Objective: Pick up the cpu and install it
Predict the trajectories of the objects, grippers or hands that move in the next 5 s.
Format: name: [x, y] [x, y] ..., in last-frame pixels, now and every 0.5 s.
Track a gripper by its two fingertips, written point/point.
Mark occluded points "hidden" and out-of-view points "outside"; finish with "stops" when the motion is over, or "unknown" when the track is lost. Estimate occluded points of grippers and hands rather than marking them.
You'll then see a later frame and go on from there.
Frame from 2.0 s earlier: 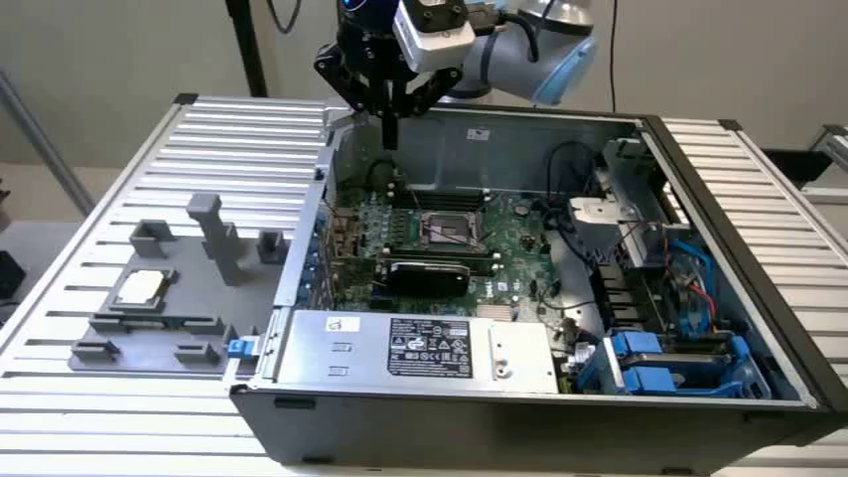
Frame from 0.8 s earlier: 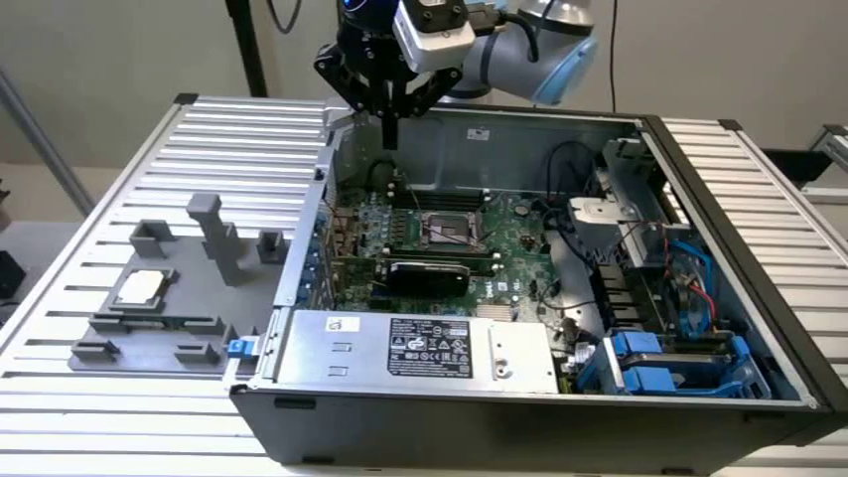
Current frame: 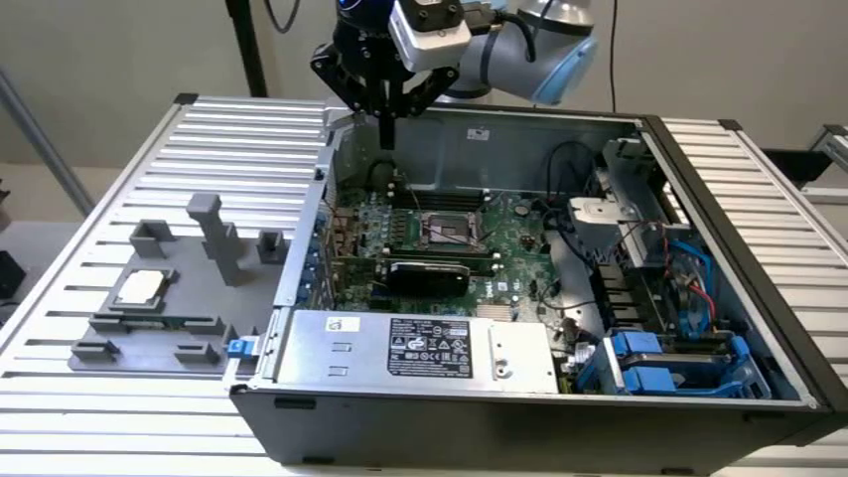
gripper: [389, 148]/[389, 148] [370, 151]/[370, 151] [347, 156]/[346, 156] [323, 160]/[322, 160] [298, 163]/[298, 163] [274, 164]/[273, 164] [250, 164]/[249, 164] [226, 164]/[225, 164] [202, 166]/[201, 166] [179, 168]/[178, 168] [156, 171]/[155, 171]

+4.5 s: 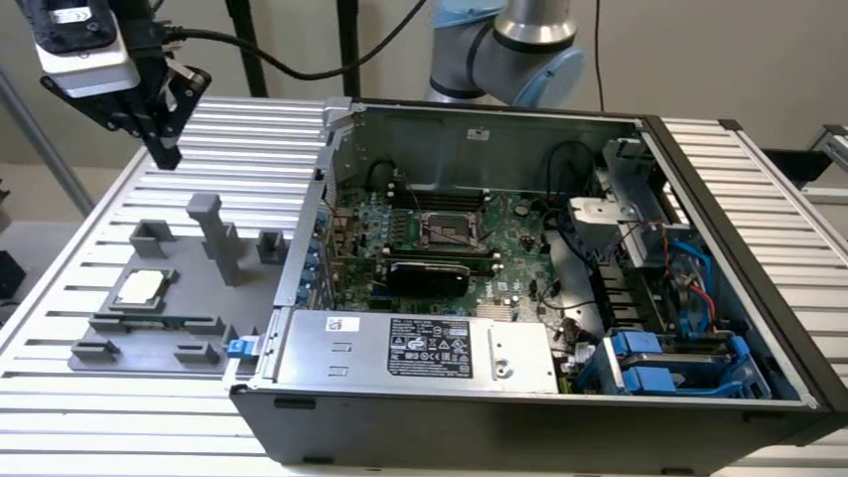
gripper: [179, 168]/[178, 168] [156, 171]/[155, 171] [132, 175]/[132, 175] [109, 178]/[108, 178] [96, 181]/[95, 181] [95, 181]/[94, 181] [95, 181]/[94, 181] [95, 181]/[94, 181] [103, 182]/[86, 181] [113, 182]/[74, 179] [121, 184]/[68, 179]

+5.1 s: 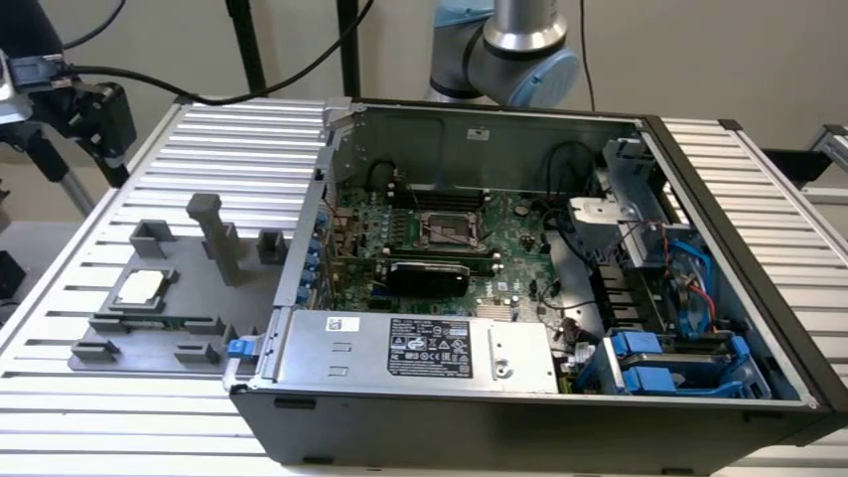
gripper: [123, 185]/[66, 180] [125, 192]/[69, 187] [126, 199]/[71, 194] [128, 206]/[73, 202] [131, 214]/[76, 211] [131, 221]/[77, 217] [132, 227]/[78, 224] [134, 233]/[82, 230] [137, 239]/[85, 236] [140, 244]/[89, 241] [144, 250]/[94, 247]

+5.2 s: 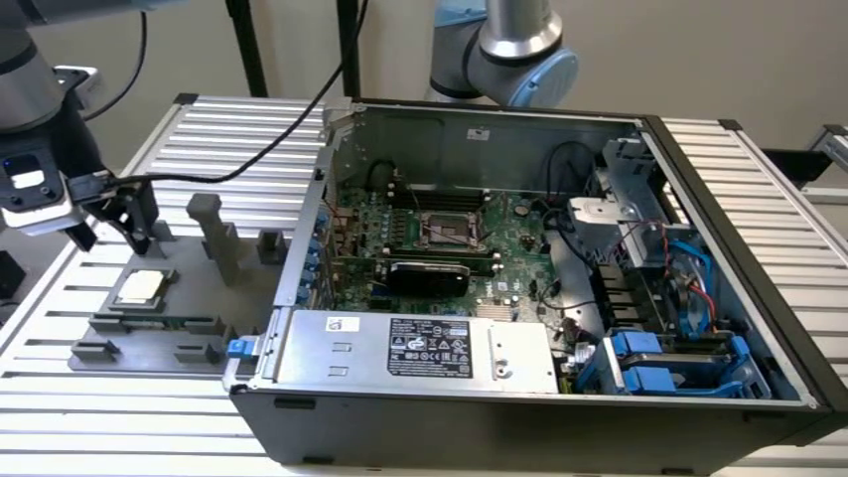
gripper: [145, 252]/[95, 249] [148, 257]/[99, 254] [151, 263]/[103, 260] [154, 268]/[106, 265] [157, 272]/[110, 270] [160, 277]/[113, 274] [163, 282]/[117, 279] [166, 286]/[120, 284] stops

